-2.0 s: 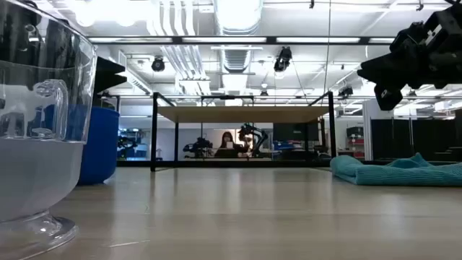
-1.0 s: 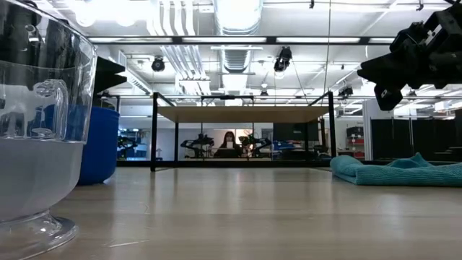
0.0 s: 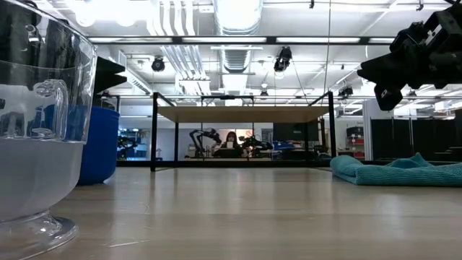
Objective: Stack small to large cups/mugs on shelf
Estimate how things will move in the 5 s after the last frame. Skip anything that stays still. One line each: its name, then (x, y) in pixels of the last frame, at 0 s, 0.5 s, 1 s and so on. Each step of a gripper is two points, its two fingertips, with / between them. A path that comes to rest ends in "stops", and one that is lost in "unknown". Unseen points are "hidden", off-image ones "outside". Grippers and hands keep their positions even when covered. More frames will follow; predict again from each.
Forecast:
robot's left gripper: (125, 86)/(124, 79) (125, 86)/(124, 79) (125, 86)/(125, 79) (124, 43)/(122, 34) outside outside outside outside outside outside (125, 9)/outside
robot's right gripper: (360, 68)/(357, 73) (360, 64)/(357, 69) (358, 62)/(355, 67) (360, 24)/(357, 30) outside outside outside outside stops

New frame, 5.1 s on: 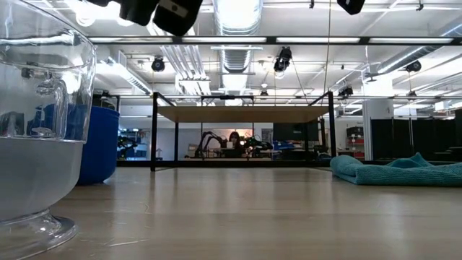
clear glass mug: (35, 129) (35, 129) (35, 129) (35, 129) (35, 129) (36, 129) (40, 129) (46, 124) (52, 117) (31, 145) (32, 151)
robot's left gripper: (124, 17)/outside (106, 49)/(69, 43) (91, 73)/(50, 68) (96, 63)/(53, 59) (91, 78)/(47, 74) (84, 80)/(53, 77) (70, 109)/(52, 107) (77, 86)/(74, 85) (89, 93)/(89, 93) (92, 87)/(92, 87) (111, 105)/(106, 104)

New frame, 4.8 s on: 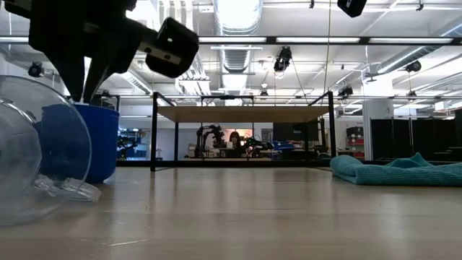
robot's left gripper: (86, 97)/(86, 97) (137, 112)/(115, 107) (129, 100)/(108, 92) (122, 71)/(105, 58) (125, 45)/(118, 30) (10, 9)/outside outside outside outside outside outside
robot's right gripper: outside outside outside (317, 1)/(315, 9) outside outside outside (99, 2)/(109, 18) (101, 10)/(111, 25) stops

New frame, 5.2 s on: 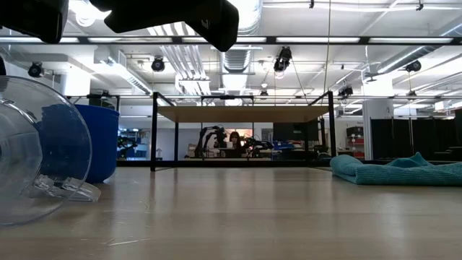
clear glass mug: (32, 151) (27, 151) (16, 150) (34, 116) (53, 82) hidden hidden hidden hidden hidden hidden
robot's right gripper: (102, 10)/(111, 25) (103, 14)/(112, 28) (103, 14)/(112, 28) outside/(136, 3) outside outside outside outside outside outside outside

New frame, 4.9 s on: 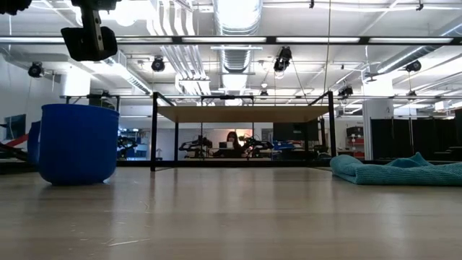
clear glass mug: hidden hidden hidden hidden hidden (202, 11) (209, 34) (215, 58) (208, 67) (208, 74) (208, 77)
robot's left gripper: outside outside outside outside outside (174, 2)/outside (188, 25)/(189, 12) (183, 50)/(187, 47) (188, 64)/(191, 62) (189, 76)/(192, 73) (187, 88)/(190, 85)
robot's right gripper: outside outside outside outside outside (209, 8)/(209, 8) (216, 33)/(216, 33) (222, 61)/(222, 61) (210, 71)/(210, 71) stops

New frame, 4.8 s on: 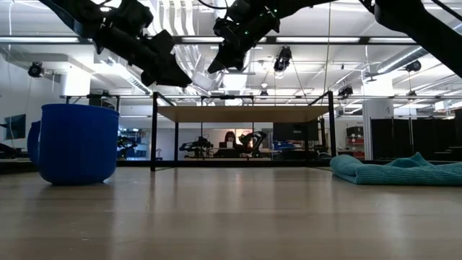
clear glass mug: (207, 75) (209, 81) (208, 83) (207, 84) (205, 84) (204, 84) (204, 85) (204, 86) (205, 87) (203, 89) (201, 90)
robot's left gripper: (186, 84)/(189, 81) (188, 93)/(191, 91) (188, 96)/(191, 94) (187, 98)/(190, 95) (187, 97)/(190, 95) (187, 97)/(190, 95) (187, 97)/(190, 94) (181, 97)/(184, 95) (180, 77)/(184, 75) (179, 51)/(183, 47) (179, 50)/(183, 46)
robot's right gripper: (207, 70)/(207, 70) (208, 74)/(208, 74) (206, 74)/(206, 74) (202, 75)/(202, 75) (198, 70)/(198, 70) (198, 70)/(198, 70) (200, 77)/(200, 77) (201, 78)/(201, 78) (201, 79)/(201, 79) (200, 81)/(200, 81) (197, 77)/(198, 79)

